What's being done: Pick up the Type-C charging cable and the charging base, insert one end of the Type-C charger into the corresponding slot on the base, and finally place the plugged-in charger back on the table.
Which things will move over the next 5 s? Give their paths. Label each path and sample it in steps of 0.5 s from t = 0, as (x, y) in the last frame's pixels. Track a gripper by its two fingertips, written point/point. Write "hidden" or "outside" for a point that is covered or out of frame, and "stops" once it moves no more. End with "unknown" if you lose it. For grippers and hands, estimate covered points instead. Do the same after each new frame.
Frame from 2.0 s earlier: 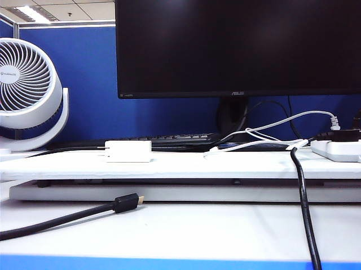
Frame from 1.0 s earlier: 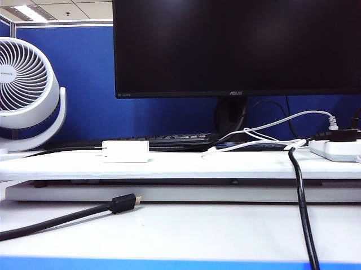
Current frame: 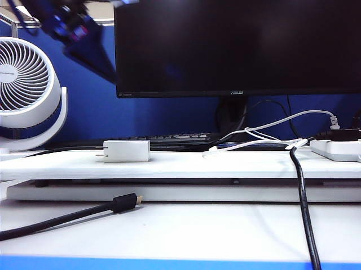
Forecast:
white charging base: (126, 151) (126, 151) (126, 151) (126, 151) (126, 151) (126, 151) (128, 150) (135, 146) (157, 105) (165, 53) (145, 9)
robot's left gripper: (109, 74)/(113, 79) (125, 111)/(121, 126) (134, 100)/(132, 107) (134, 121)/(130, 124) (130, 139)/(127, 144) (129, 146)/(125, 153) (128, 151)/(123, 158) (132, 150)/(130, 154) (157, 123)/(157, 121) (171, 46)/(169, 36) outside
robot's right gripper: outside outside outside outside outside outside outside outside (282, 1)/(282, 2) (280, 7)/(281, 7) (251, 49)/(251, 49)

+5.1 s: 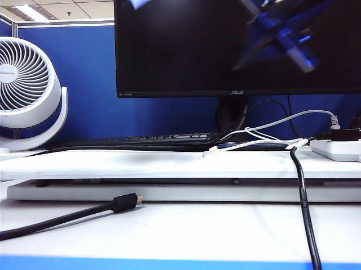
white Type-C cable: (258, 142) (258, 142) (258, 142) (258, 142) (258, 142) (258, 142) (258, 142) (258, 142) (258, 142) (258, 141) (260, 133)
robot's right gripper: (240, 54)/(240, 54) (213, 77)/(222, 87) (208, 83)/(217, 90) (202, 103)/(211, 109) (209, 122)/(219, 127) (209, 134)/(220, 139) (217, 134)/(227, 139) (214, 134)/(225, 139) (214, 134)/(224, 139) (218, 138)/(219, 139) (217, 112)/(219, 112)

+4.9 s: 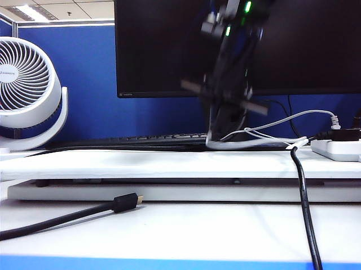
white Type-C cable: (258, 140) (271, 100) (290, 88) (283, 87) (277, 84) (272, 83) (266, 82) (267, 82) (270, 82) (275, 82) (265, 84)
robot's right gripper: (218, 122)/(219, 123) (228, 22)/(230, 23) outside outside outside outside outside outside outside outside outside

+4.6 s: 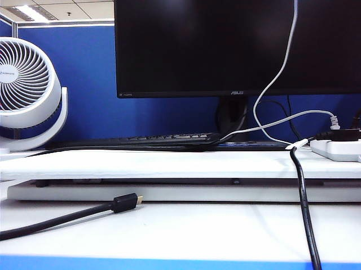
white Type-C cable: (276, 82) (261, 85) (249, 87) (245, 88) (245, 88) (245, 88) (243, 85) (241, 86) (238, 88) (237, 90) (237, 91)

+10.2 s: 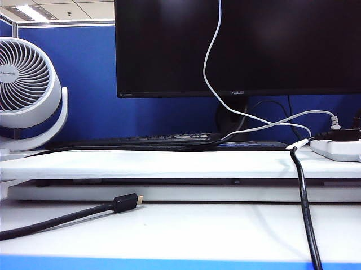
white charging base: hidden hidden hidden hidden hidden hidden (149, 65) (153, 99) (159, 129) (161, 144) (162, 150)
white Type-C cable: (240, 90) (239, 90) (239, 90) (236, 92) (231, 95) (226, 98) (229, 93) (237, 97) (254, 124) (258, 130) (257, 128)
robot's left gripper: outside outside outside outside outside outside (139, 47)/(149, 36) (147, 112)/(153, 112) (155, 127)/(158, 129) (157, 150)/(161, 154) (148, 119)/(156, 123)

